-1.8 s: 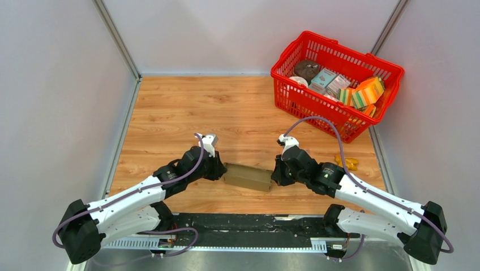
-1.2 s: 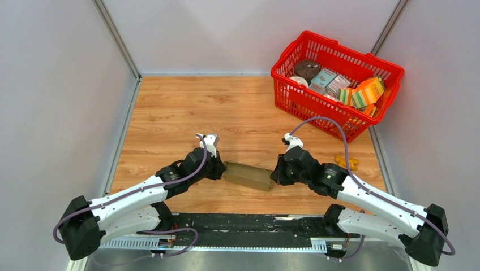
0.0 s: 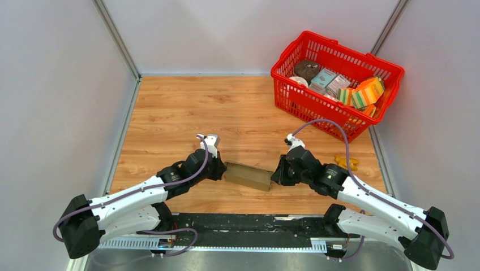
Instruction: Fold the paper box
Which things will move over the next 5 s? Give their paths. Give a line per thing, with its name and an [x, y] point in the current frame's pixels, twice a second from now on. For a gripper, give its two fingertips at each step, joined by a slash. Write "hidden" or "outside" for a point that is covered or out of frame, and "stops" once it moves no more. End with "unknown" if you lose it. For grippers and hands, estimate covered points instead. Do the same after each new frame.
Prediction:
brown paper box: [248, 176] [246, 174] [243, 173] stops
robot's left gripper: [225, 167]/[225, 167] [224, 167]/[224, 167] [217, 169]/[220, 169] [205, 164]/[215, 165] [209, 161]/[218, 161] [213, 162]/[217, 163] [215, 164]/[217, 164] [214, 165]/[218, 165] [211, 162]/[218, 164] [222, 166]/[228, 172] [237, 162]/[241, 170]
robot's right gripper: [272, 178]/[272, 178] [270, 177]/[270, 177] [266, 172]/[267, 172] [263, 171]/[266, 170] [261, 171]/[267, 169] [259, 173]/[268, 169] [257, 173]/[270, 168] [256, 169]/[271, 166] [255, 173]/[267, 168] [254, 177]/[268, 172] [255, 176]/[270, 172]

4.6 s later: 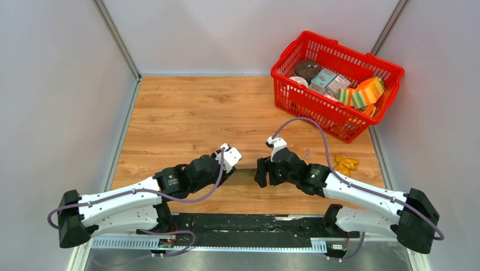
brown paper box: [239, 175] [240, 172] [241, 169] [242, 166] [239, 166] [235, 164] [235, 161] [237, 168] stops
robot's left gripper: [225, 163]/[231, 170] [239, 164]/[243, 171] [241, 164]/[241, 164] [238, 157]/[238, 157] [236, 158]/[236, 158] [231, 153]/[231, 153] stops
robot's right gripper: [255, 179]/[270, 173] [255, 176]/[270, 172] [258, 178]/[273, 174] [256, 169]/[273, 168] [250, 159]/[267, 162] [252, 167]/[270, 170] [245, 150]/[262, 153] [245, 157]/[263, 160] [285, 144]/[304, 152] [301, 151]/[317, 157] [299, 154]/[300, 154]

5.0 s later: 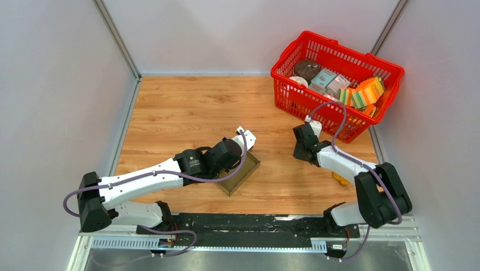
robot's left gripper: [230, 152]/[230, 152] [230, 153]/[230, 153] [227, 149]/[234, 156] [197, 162]/[201, 164] [206, 182]/[206, 182] [219, 180]/[219, 180] [213, 179]/[215, 179] [197, 180]/[208, 180] [202, 154]/[215, 154] [206, 176]/[216, 176] [206, 181]/[217, 181]
robot's right gripper: [298, 154]/[300, 154] [240, 156]/[252, 154] [251, 148]/[262, 142] [251, 153]/[260, 148] [267, 151]/[272, 150] [257, 160]/[261, 159] [255, 164]/[261, 164] [264, 158]/[275, 156] [250, 144]/[260, 144] [256, 163]/[265, 163] [256, 168]/[265, 168]

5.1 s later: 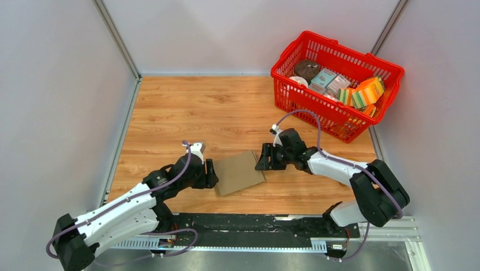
brown paper box: [239, 173] [239, 173] [241, 172] [244, 172] [245, 169] [244, 164] [243, 159] [243, 159] [249, 166] [257, 173] [263, 175]
robot's left gripper: [205, 178]/[217, 179] [201, 167]/[214, 165] [209, 174]/[221, 169] [217, 175]/[227, 169] [219, 171]/[224, 166] [218, 170]/[221, 165] [219, 168]/[221, 162] [218, 169]/[221, 162] [207, 175]/[215, 171] [205, 171]/[214, 171] [203, 172]/[211, 174]
robot's right gripper: [256, 168]/[266, 167] [255, 154]/[261, 154] [259, 155]/[262, 155] [258, 154]/[261, 154] [255, 153]/[266, 155] [261, 154]/[272, 163] [253, 146]/[260, 158] [251, 149]/[255, 157] [259, 147]/[266, 156] [265, 167]/[275, 175] [264, 160]/[277, 167]

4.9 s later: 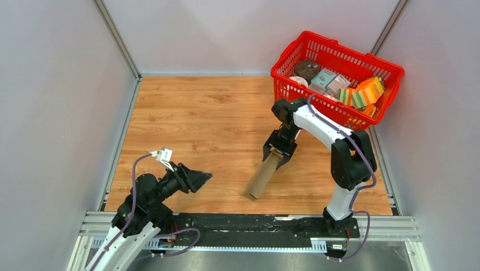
brown paper box: [263, 175] [262, 173] [262, 172] [262, 170] [262, 168] [247, 167] stops
robot's left gripper: [203, 172]/[211, 173] [204, 174]/[212, 176] [221, 192]/[224, 192] [243, 197]/[244, 197] [245, 189]/[245, 188] [222, 173]/[223, 172] [208, 171]/[217, 170] [215, 160]/[222, 161] [223, 162]/[225, 162] stops
robot's right gripper: [265, 161]/[277, 168] [257, 150]/[278, 161] [281, 158]/[301, 162] [285, 147]/[295, 149] [276, 151]/[283, 153] [272, 165]/[281, 168] [279, 166]/[291, 167] [272, 159]/[281, 157] [271, 162]/[275, 161] [271, 161]/[272, 160] [271, 161]/[271, 161]

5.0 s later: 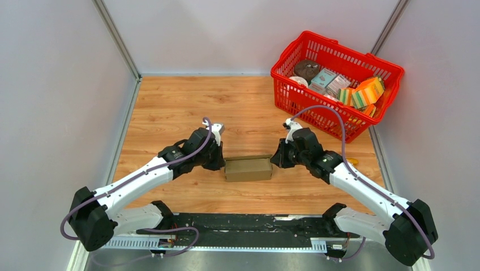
brown paper box: [248, 168] [247, 170] [247, 171] [247, 171] [247, 171] [247, 171] [247, 172] [247, 173] [245, 174] [245, 177] [247, 188]
robot's left gripper: [225, 164]/[225, 164] [225, 170]/[225, 170] [224, 172]/[224, 172] [224, 172]/[224, 172] [220, 170]/[224, 172] [228, 156]/[228, 156] [229, 168]/[229, 168] [228, 169]/[228, 169] [215, 165]/[225, 167] [220, 175]/[223, 175] [213, 184]/[222, 185]
robot's right gripper: [271, 161]/[271, 161] [270, 166]/[270, 166] [269, 173]/[279, 171] [268, 159]/[276, 159] [268, 164]/[274, 164] [267, 165]/[274, 164] [268, 167]/[275, 166] [267, 171]/[271, 170] [265, 172]/[269, 171] [265, 178]/[269, 177] [267, 191]/[279, 189]

